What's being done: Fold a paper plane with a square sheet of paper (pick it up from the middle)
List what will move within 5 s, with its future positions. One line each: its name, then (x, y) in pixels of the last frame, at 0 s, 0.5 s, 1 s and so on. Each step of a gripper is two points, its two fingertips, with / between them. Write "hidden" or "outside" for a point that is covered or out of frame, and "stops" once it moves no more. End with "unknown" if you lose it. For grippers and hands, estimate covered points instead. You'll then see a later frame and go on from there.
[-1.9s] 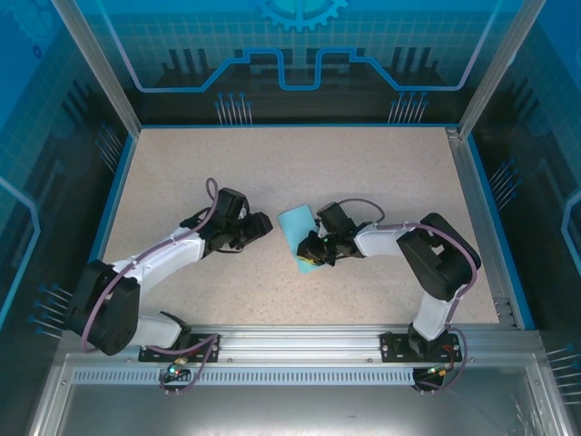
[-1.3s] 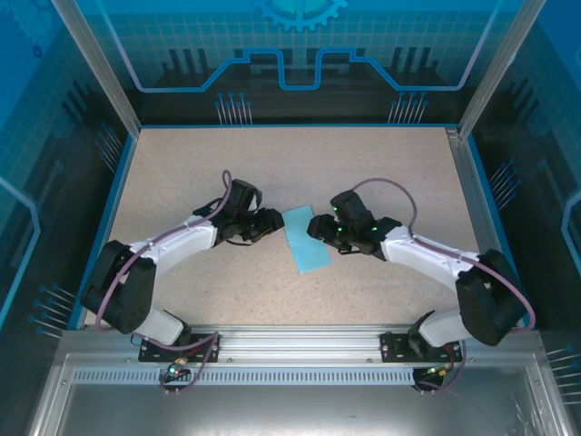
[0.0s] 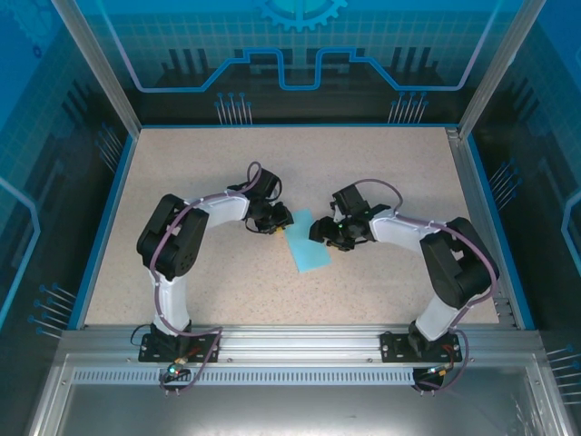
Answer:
robot's right gripper: (312, 238)/(327, 244) (312, 243)/(326, 248) (310, 245)/(325, 248) (317, 257)/(332, 261) (318, 257)/(331, 261) (319, 257)/(331, 262) (319, 257)/(330, 261) (316, 256)/(328, 262) (303, 264)/(315, 271) (308, 255)/(321, 264) (312, 238)/(325, 247)

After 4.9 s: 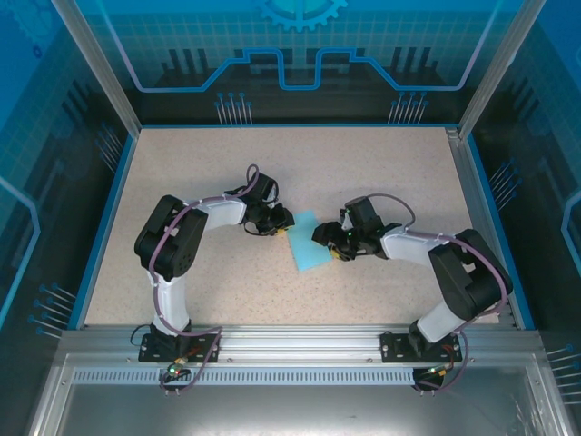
robot's left gripper: (286, 229)/(291, 226) (285, 231)/(291, 227) (284, 226)/(292, 223) (293, 235)/(299, 232) (296, 238)/(301, 236) (296, 236)/(302, 235) (295, 233)/(306, 232) (299, 262)/(314, 268) (310, 265)/(325, 279) (310, 261)/(320, 270) (312, 261)/(312, 261)
robot's right gripper: (314, 240)/(327, 249) (313, 249)/(320, 252) (312, 251)/(318, 254) (316, 253)/(321, 255) (317, 255)/(320, 257) (313, 249)/(318, 252) (315, 245)/(318, 247) stops

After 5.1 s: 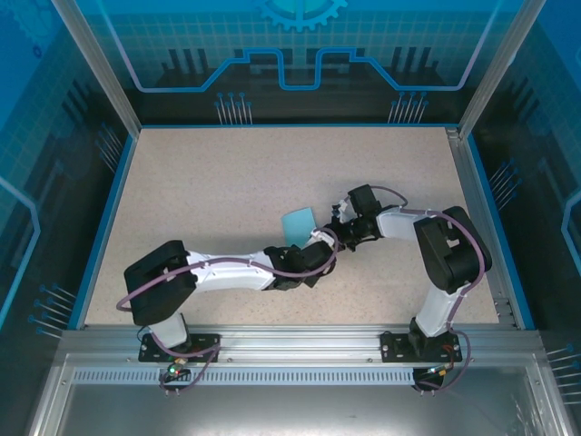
robot's left gripper: (310, 260)/(310, 260) (308, 260)/(308, 260) (297, 259)/(297, 259) (297, 259)/(298, 259) (296, 259)/(296, 259) (291, 252)/(291, 252) (288, 255)/(288, 255) stops
robot's right gripper: (316, 243)/(318, 245) (323, 235)/(330, 240) (313, 230)/(315, 231) (304, 231)/(306, 232) stops

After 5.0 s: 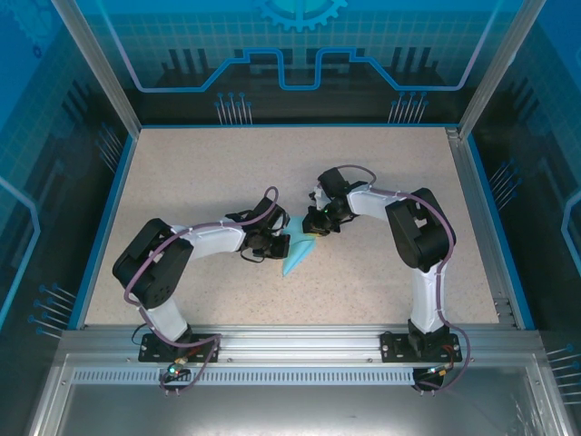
robot's right gripper: (305, 234)/(307, 234) (305, 234)/(307, 234) (313, 223)/(315, 224) (294, 269)/(294, 269) (286, 269)/(286, 269) (285, 270)/(285, 270) (286, 272)/(286, 272) (293, 259)/(293, 259) (291, 260)/(291, 260) (294, 262)/(294, 262) (303, 247)/(303, 247)

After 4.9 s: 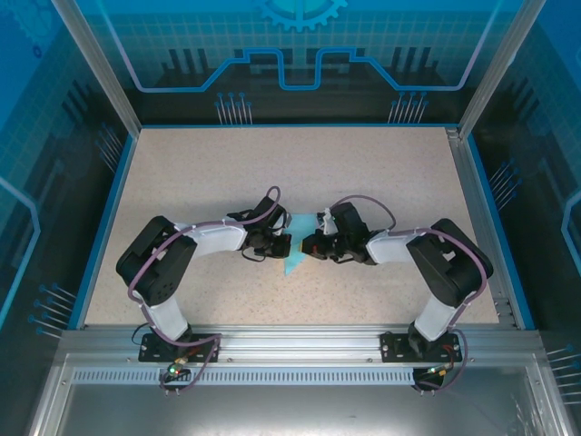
robot's right gripper: (300, 249)/(300, 249) (303, 250)/(303, 250) (307, 251)/(307, 251) (311, 244)/(311, 244) (312, 240)/(312, 240) (315, 243)/(315, 243) (311, 237)/(311, 237) (305, 245)/(305, 245) stops

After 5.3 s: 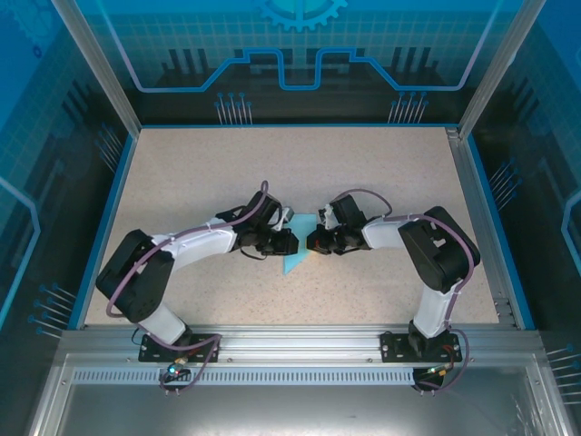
robot's left gripper: (293, 251)/(297, 250) (291, 262)/(292, 262) (290, 262)/(292, 262) (289, 258)/(292, 258) (298, 256)/(301, 255) (297, 264)/(297, 264) (295, 266)/(296, 266) (287, 274)/(287, 274) (284, 267)/(285, 267) (291, 264)/(292, 264) (291, 264)/(291, 264)

